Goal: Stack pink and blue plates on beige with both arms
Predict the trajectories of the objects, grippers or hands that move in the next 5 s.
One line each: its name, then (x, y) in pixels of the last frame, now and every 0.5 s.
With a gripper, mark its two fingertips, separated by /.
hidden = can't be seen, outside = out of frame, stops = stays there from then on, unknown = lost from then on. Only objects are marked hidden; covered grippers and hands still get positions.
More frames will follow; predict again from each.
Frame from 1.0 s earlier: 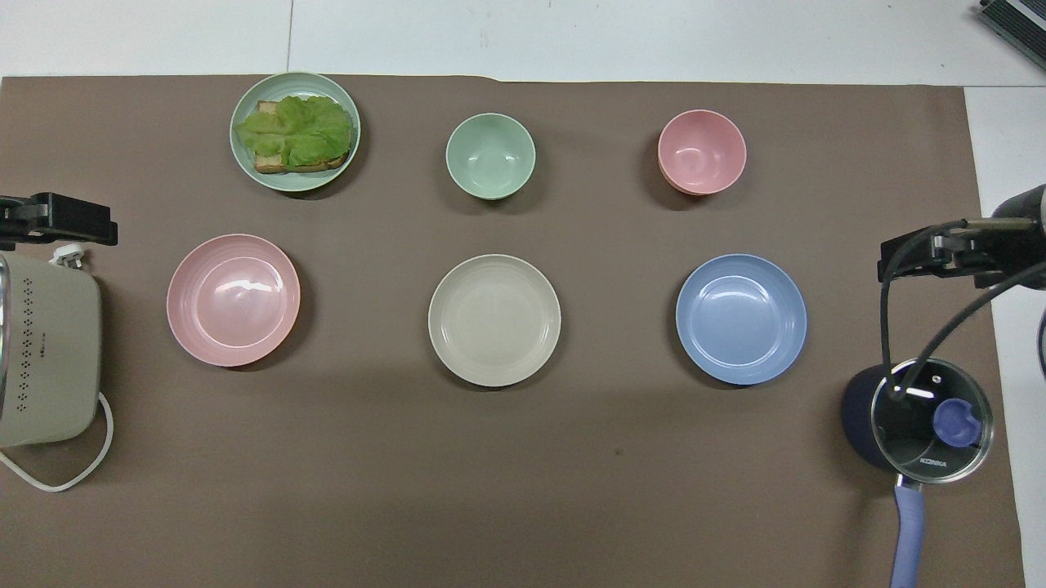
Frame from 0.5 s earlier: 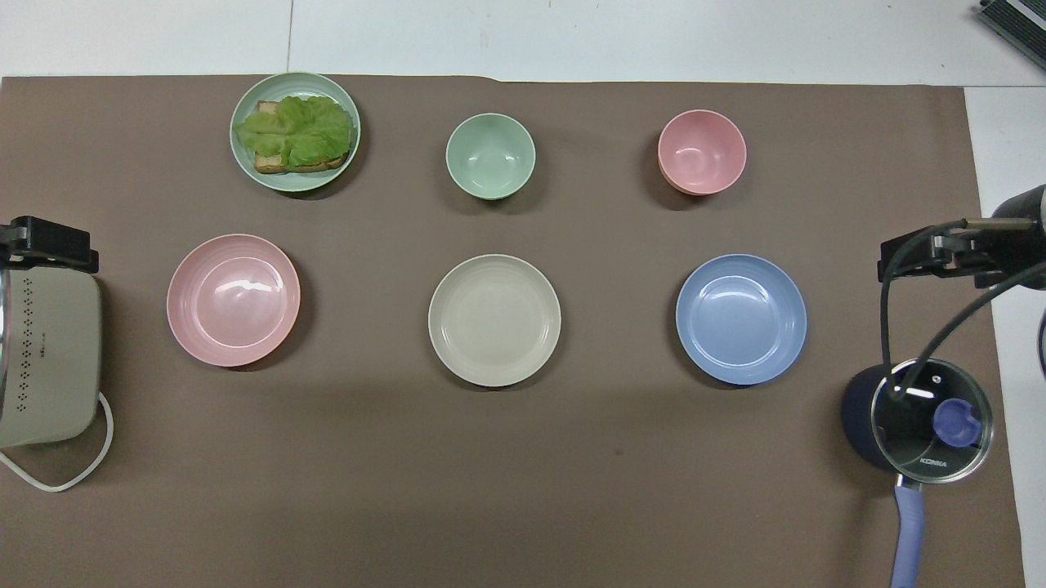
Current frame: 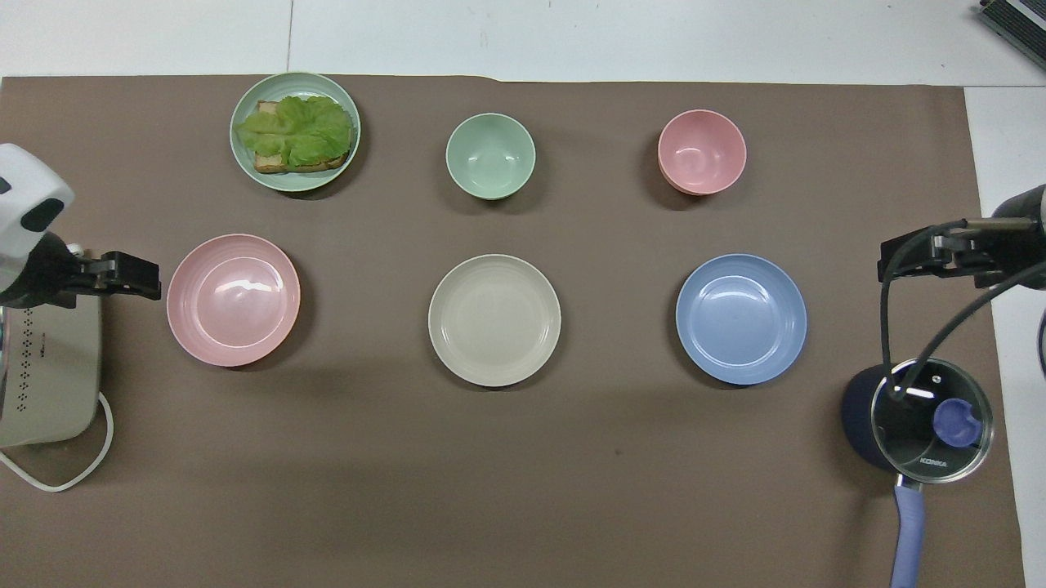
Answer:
pink plate: (234, 299) (234, 299) (234, 299) (234, 299) (246, 307) (287, 295) (380, 292) (492, 312) stops
robot's left gripper: (150, 290)/(69, 299) (190, 312)/(125, 323) (192, 313)/(131, 327) (199, 322)/(149, 339) (188, 332)/(181, 335) (189, 319)/(186, 320) (345, 320)/(342, 322) (431, 326)/(411, 337) (366, 282)/(314, 311) (259, 256)/(191, 273) (175, 265)/(97, 268)
robot's right gripper: (977, 277)/(886, 271) (978, 277)/(886, 271) (978, 277)/(886, 271) (978, 277)/(886, 271) (978, 277)/(886, 271) (979, 276)/(887, 271) (979, 264)/(887, 259) (981, 262)/(892, 255) (965, 264)/(881, 258) (907, 279)/(840, 273) (878, 305)/(823, 296)

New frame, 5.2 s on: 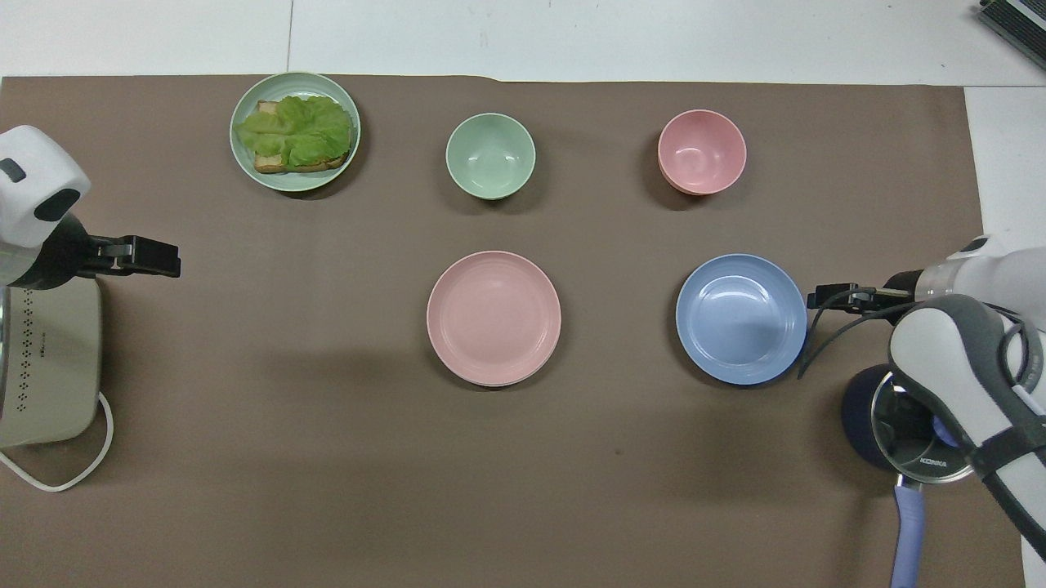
blue plate: (742, 319) (742, 319) (735, 314) (695, 298) (602, 299) (529, 308) (502, 311) (495, 313) stops
robot's left gripper: (170, 266)/(90, 268) (165, 268)/(83, 268) (144, 253)/(60, 253) stops
robot's right gripper: (864, 310)/(812, 301) (821, 326)/(785, 320) (790, 324)/(786, 323) (775, 308)/(773, 308) (665, 311)/(662, 311) (596, 333)/(594, 332) (566, 319)/(564, 319) (564, 323)/(561, 322) (585, 316)/(548, 307) (725, 285)/(660, 272) (891, 292)/(815, 282)

